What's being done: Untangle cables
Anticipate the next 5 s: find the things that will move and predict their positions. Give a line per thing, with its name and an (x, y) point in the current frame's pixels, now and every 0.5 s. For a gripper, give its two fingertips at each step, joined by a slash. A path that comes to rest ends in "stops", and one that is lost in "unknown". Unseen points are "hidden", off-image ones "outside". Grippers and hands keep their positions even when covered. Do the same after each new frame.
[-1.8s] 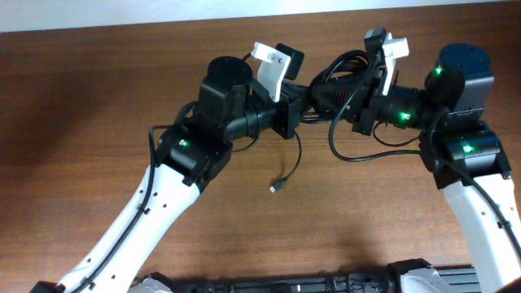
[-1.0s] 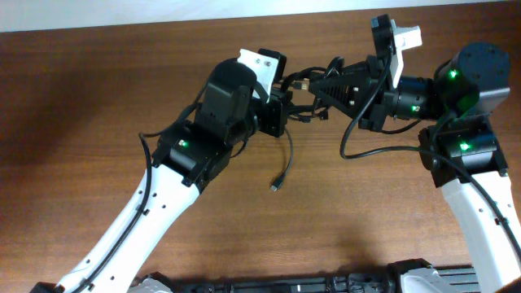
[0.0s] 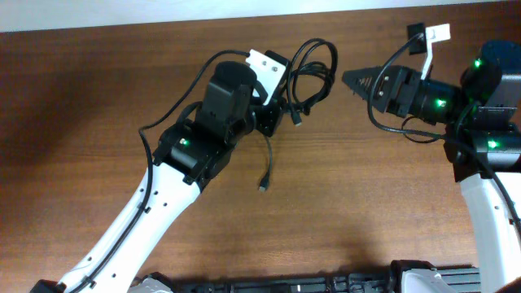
thick black cable: (311, 77) (332, 70) (336, 73) (340, 77) (344, 85) (329, 94) (326, 106) (303, 85) (259, 57) (272, 56) (276, 49)
thin black cable: (309, 87) (332, 83) (335, 86) (338, 90) (345, 93) (348, 94) (348, 111) (319, 96) (260, 68) (274, 66) (277, 59)
thin black cable: (296, 107) (316, 99) (319, 103) (323, 107) (327, 109) (327, 112) (319, 127) (300, 114) (250, 91) (264, 92) (268, 88)
robot's left gripper: (280, 88)/(280, 89) (305, 81)/(306, 82) (319, 90)/(320, 90) (327, 97)/(327, 97) (313, 97)/(313, 98) (296, 108)/(296, 108) (294, 124)/(294, 124) (265, 89)/(265, 89) (238, 73)/(238, 73) (255, 78)/(255, 78) (258, 68)/(258, 68)
robot's right gripper: (344, 78)/(348, 77) (317, 103)/(322, 93) (309, 104)/(313, 94) (311, 93)/(316, 85) (337, 77)/(337, 77) (370, 75)/(370, 75) (365, 73)/(369, 77) (363, 74)/(370, 78) (355, 80)/(364, 80) (325, 91)/(334, 82) (323, 100)/(323, 88)

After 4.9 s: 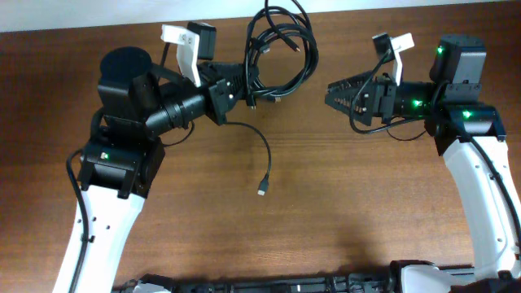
thick black cable: (278, 52) (264, 38) (260, 29) (266, 29) (262, 29) (260, 29) (269, 28) (278, 33) (281, 36) (267, 39) (265, 46)
thin black cable: (280, 62) (266, 49) (261, 41) (267, 42) (264, 41) (264, 41) (274, 37) (281, 44) (283, 47) (270, 49) (269, 55)
thin black cable: (270, 91) (259, 76) (256, 69) (262, 73) (259, 70) (262, 70) (275, 63) (277, 71) (279, 76) (266, 79) (259, 85)
robot's left gripper: (255, 69)/(255, 69) (256, 55)/(256, 55) (243, 38)/(243, 38) (252, 43)/(252, 43) (257, 46)/(257, 46) (265, 50)/(265, 50) (259, 44)/(259, 44) (262, 46)/(262, 46) (268, 54)/(268, 54) (244, 59)/(244, 59) (249, 57)/(249, 57)
robot's right gripper: (326, 99)/(327, 88) (306, 83)/(312, 81) (279, 57)/(283, 59) (281, 52)/(285, 54) (284, 48)/(287, 50) (288, 46)/(288, 46) (283, 51)/(283, 50) (277, 77)/(277, 60) (279, 78)/(278, 55) (286, 74)/(285, 50) (298, 61)/(301, 48)

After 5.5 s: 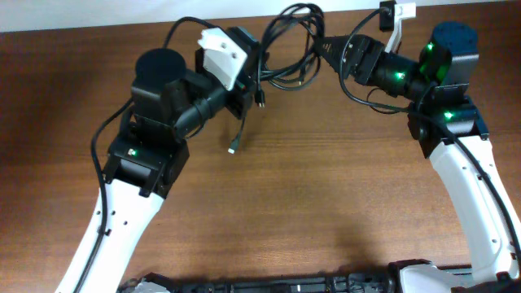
thick black cable: (290, 50) (300, 50) (300, 47) (300, 44) (299, 38) (303, 42) (306, 47) (306, 46) (303, 48) (294, 47) (282, 44)
thin black cable: (291, 60) (301, 59) (300, 57) (300, 55) (299, 47) (304, 54) (309, 58) (310, 57) (306, 59) (300, 59) (293, 57)
thin black cable: (277, 80) (288, 85) (287, 80) (287, 75) (287, 73) (293, 80) (300, 83) (300, 82) (298, 84) (294, 85) (288, 85)
robot's left gripper: (268, 55)/(268, 55) (278, 54)/(278, 54) (277, 51)/(277, 51) (271, 46)/(271, 46) (269, 38)/(269, 38) (280, 53)/(280, 53) (295, 74)/(295, 74) (284, 61)/(284, 61) (275, 53)/(275, 53) (272, 52)/(272, 52) (255, 53)/(255, 53)
robot's right gripper: (316, 43)/(330, 48) (313, 51)/(325, 54) (301, 65)/(309, 66) (301, 67)/(307, 64) (301, 70)/(306, 66) (302, 63)/(307, 57) (304, 54)/(310, 49) (305, 56)/(305, 56) (303, 73)/(303, 73) (303, 81)/(302, 81) (299, 83)/(299, 83)

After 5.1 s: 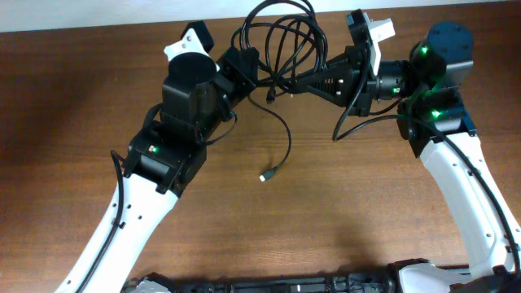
thick black cable: (280, 44) (275, 41) (274, 39) (285, 39) (294, 43) (299, 49) (287, 46) (304, 57) (300, 59) (275, 54) (272, 55)
thin black cable: (291, 57) (288, 54) (284, 50) (288, 53) (296, 58) (302, 66) (290, 62) (308, 77) (309, 88) (310, 80) (310, 80)
thin black cable: (287, 85) (278, 80) (272, 76) (276, 79) (283, 84) (285, 90) (275, 91) (295, 109) (296, 125) (318, 116) (322, 112)
robot's left gripper: (252, 52)/(252, 52) (235, 44)/(235, 44) (222, 25)/(222, 25) (250, 25)/(250, 25) (270, 30)/(270, 30) (284, 39)/(284, 39) (263, 31)/(263, 31) (282, 40)/(282, 40) (265, 32)/(265, 32) (211, 23)/(211, 23) (217, 39)/(217, 39)
robot's right gripper: (299, 83)/(299, 82) (298, 83)/(298, 83) (297, 81)/(304, 75) (300, 70)/(319, 77) (312, 77)/(338, 92) (317, 81)/(346, 97) (307, 81)/(331, 89) (320, 83)/(350, 95) (326, 93)/(358, 105) (338, 103)/(374, 116) (312, 93)/(343, 90)

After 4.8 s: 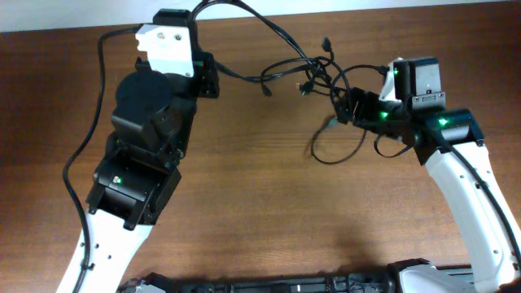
thick black cable: (260, 50) (291, 72) (285, 74) (246, 72) (206, 73) (210, 77) (215, 75) (227, 75) (262, 81) (268, 79) (275, 77)
thin black cable: (311, 75) (316, 96) (332, 87) (308, 87) (274, 92) (257, 97) (238, 102) (230, 107) (257, 112) (263, 117) (269, 122)
thin black cable: (331, 111) (320, 119) (350, 106) (350, 106) (341, 112) (316, 122) (283, 133) (261, 143) (275, 147) (281, 147) (287, 148)
robot's left gripper: (193, 28)/(193, 28) (262, 61)/(262, 61) (238, 71)/(238, 71) (139, 49)/(139, 49) (99, 53)/(99, 53) (70, 56)/(70, 56) (120, 39)/(120, 39) (194, 24)/(194, 24) (245, 39)/(245, 39) (222, 37)/(260, 51) (221, 72)/(259, 67)
robot's right gripper: (334, 103)/(371, 113) (318, 86)/(351, 84) (351, 89)/(387, 101) (367, 93)/(402, 109) (368, 94)/(403, 110) (368, 101)/(404, 116) (337, 104)/(365, 103) (302, 113)/(316, 92) (272, 106)/(280, 74) (273, 77)/(273, 77) (274, 80)/(274, 80)

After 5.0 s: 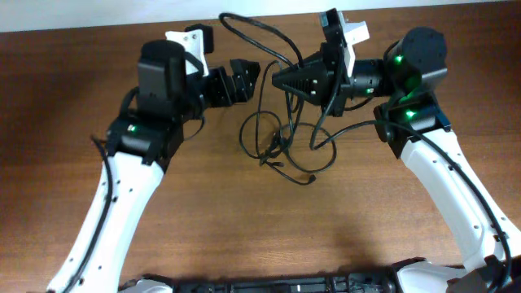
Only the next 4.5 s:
thick black cable: (275, 77) (275, 92) (275, 94) (275, 96) (308, 71) (373, 64) (444, 114) (500, 193) (517, 214) (508, 200)
thin black cable: (269, 122) (269, 134) (269, 139) (272, 145) (251, 144) (215, 133) stops
robot's left gripper: (221, 72)/(259, 67) (269, 88)/(290, 76) (273, 109)/(292, 89) (288, 102)/(290, 101) (228, 83)/(228, 83) (177, 79)/(177, 79) (182, 80)/(182, 80) (196, 82)/(196, 82) stops
robot's right gripper: (274, 80)/(274, 80) (275, 93)/(275, 93) (275, 94)/(275, 94) (275, 94)/(275, 94) (300, 75)/(300, 74) (369, 53)/(369, 53) (434, 95)/(434, 95) outside outside outside

